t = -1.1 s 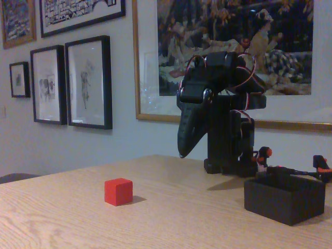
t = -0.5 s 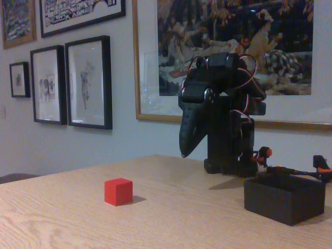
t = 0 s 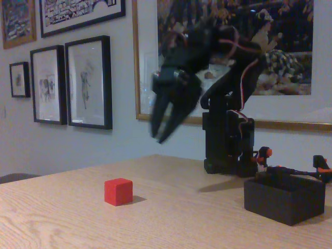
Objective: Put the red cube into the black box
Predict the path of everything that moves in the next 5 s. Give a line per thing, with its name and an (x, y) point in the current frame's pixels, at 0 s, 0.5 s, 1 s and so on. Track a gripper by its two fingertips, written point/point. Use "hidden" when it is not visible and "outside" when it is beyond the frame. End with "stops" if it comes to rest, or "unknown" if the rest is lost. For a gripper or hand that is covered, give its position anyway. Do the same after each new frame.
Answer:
red cube: (118, 191) (118, 191) (118, 191) (118, 191) (126, 173) (153, 141) (260, 108) (278, 151) (277, 169) (279, 172) (283, 172)
black robot gripper: (154, 137)/(160, 143) (126, 162)/(150, 167) (107, 171)/(139, 176) (104, 184)/(135, 186) (116, 171)/(140, 172) (150, 141)/(161, 142) (273, 107)/(250, 104) (291, 153)/(268, 149) (290, 172)/(267, 167) (291, 176)/(268, 171) (294, 172)/(272, 169)

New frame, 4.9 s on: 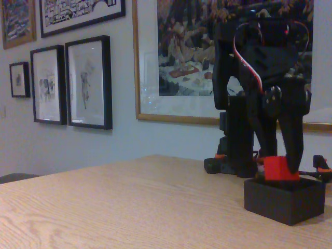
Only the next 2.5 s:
red cube: (281, 169) (286, 183) (287, 191) (284, 193) stops
black robot gripper: (293, 173)/(271, 168) (296, 170)/(275, 173) (264, 166)/(250, 171) (201, 161)/(200, 162) (177, 161)/(178, 162) (176, 157)/(178, 157)

